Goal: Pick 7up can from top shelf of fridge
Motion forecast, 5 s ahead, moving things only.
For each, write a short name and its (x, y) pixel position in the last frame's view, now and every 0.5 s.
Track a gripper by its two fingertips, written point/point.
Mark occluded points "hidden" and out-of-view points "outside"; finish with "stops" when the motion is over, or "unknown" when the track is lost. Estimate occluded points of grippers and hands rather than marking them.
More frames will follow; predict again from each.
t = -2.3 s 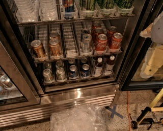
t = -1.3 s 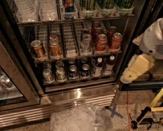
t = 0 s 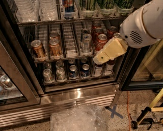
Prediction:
robot gripper: (95, 61)/(121, 26) (88, 46)/(115, 16) (81, 30)/(109, 7) (76, 20)/(105, 2) (75, 21)/(104, 5) (83, 19)/(113, 6) (91, 18)/(122, 4) (80, 13)/(111, 1) (69, 10)/(99, 0) (61, 13)/(92, 0) (60, 14)/(92, 1)

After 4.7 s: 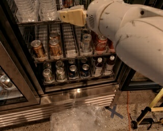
robot gripper: (59, 14)/(90, 1) (61, 14)/(93, 1) (64, 13)/(96, 1) (67, 11)/(95, 1) (67, 10)/(91, 3) (67, 9)/(87, 3) (66, 6)/(86, 0) (69, 4)/(90, 0) (73, 3)/(97, 0) (73, 2)/(99, 0) (75, 4)/(100, 1)

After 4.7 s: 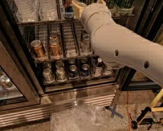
green 7up can: (87, 7) (87, 7) (87, 7) (87, 7) (87, 7) (87, 7) (87, 7) (88, 6) (87, 5) (87, 2) (83, 1)
robot gripper: (74, 2)/(99, 0) (76, 5)/(101, 2) (77, 6)/(102, 3) (78, 5)/(102, 2) (79, 2)/(103, 0) (80, 0)/(103, 0) (81, 0)/(101, 0) (82, 0)/(97, 0) (81, 0)/(95, 0) (80, 0)/(94, 0) (75, 0)/(90, 0)

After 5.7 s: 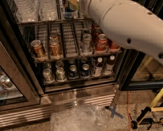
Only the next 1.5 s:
green 7up can: (77, 1) (77, 4) (74, 7) (73, 12)
robot gripper: (67, 0)/(82, 0) (64, 0)/(79, 0) (61, 1)/(76, 0) (59, 4)/(74, 0)

